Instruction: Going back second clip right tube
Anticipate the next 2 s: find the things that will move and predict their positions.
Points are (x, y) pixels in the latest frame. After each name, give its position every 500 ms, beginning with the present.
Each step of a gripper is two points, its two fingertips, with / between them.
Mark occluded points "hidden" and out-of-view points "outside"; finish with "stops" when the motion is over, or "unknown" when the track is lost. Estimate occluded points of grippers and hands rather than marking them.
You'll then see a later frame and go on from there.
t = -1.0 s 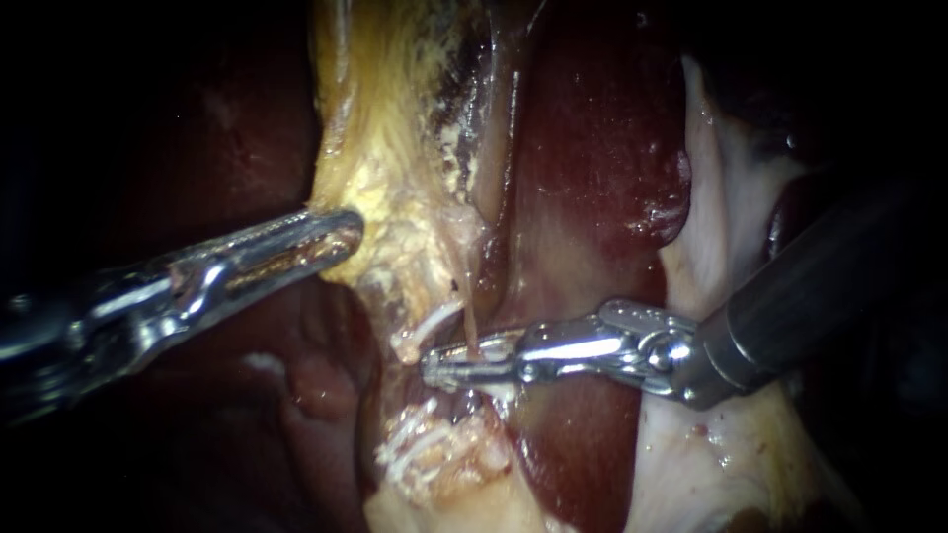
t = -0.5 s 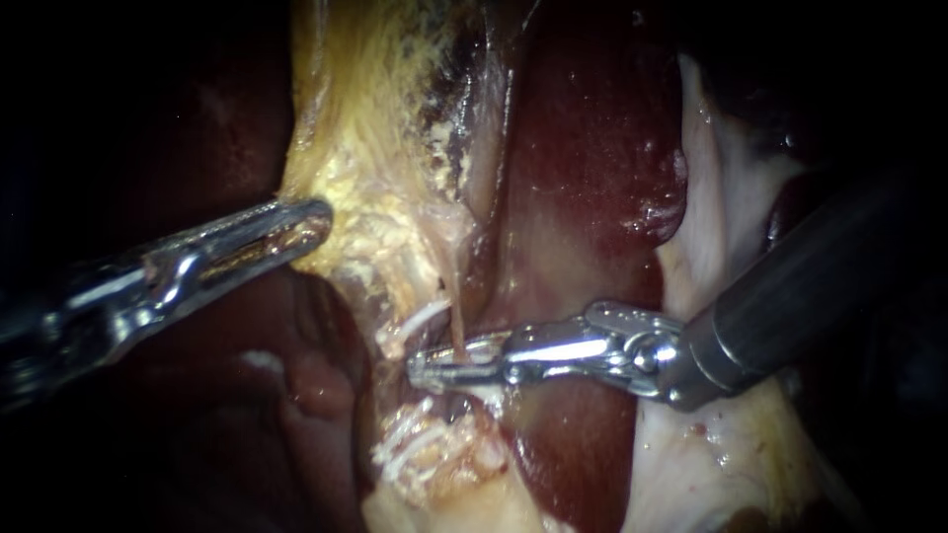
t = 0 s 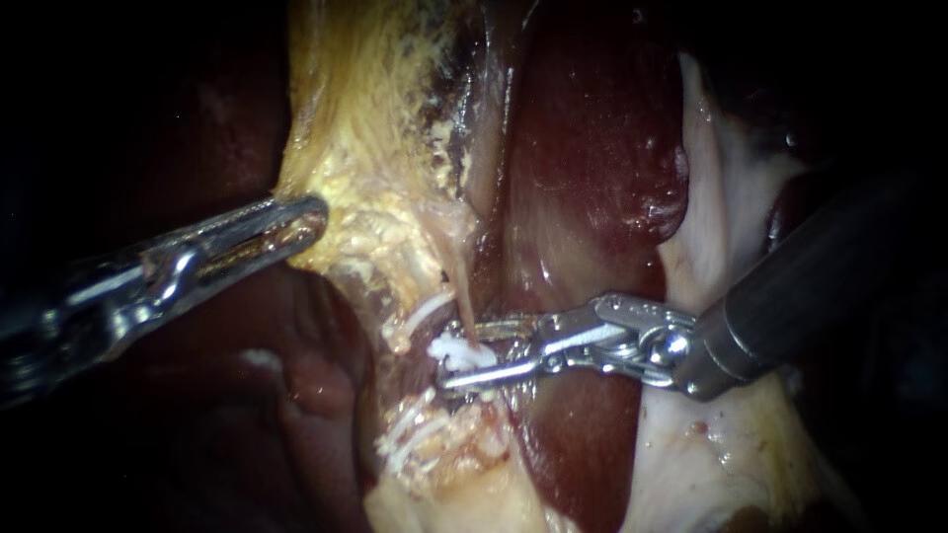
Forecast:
white surgical clip: (462, 349) (462, 357) (466, 359) (475, 363) (487, 368)
yellowish gallbladder tissue: (385, 133) (385, 133) (385, 133) (402, 135) (429, 138)
left gripper: (326, 209)/(323, 224) (326, 207)/(323, 222) (325, 206)/(322, 221) (355, 209)/(352, 224) (405, 214)/(402, 229)
right gripper: (446, 327)/(441, 383) (441, 343)/(434, 404) (519, 296)/(522, 372) (555, 269)/(563, 355) (564, 257)/(572, 348)

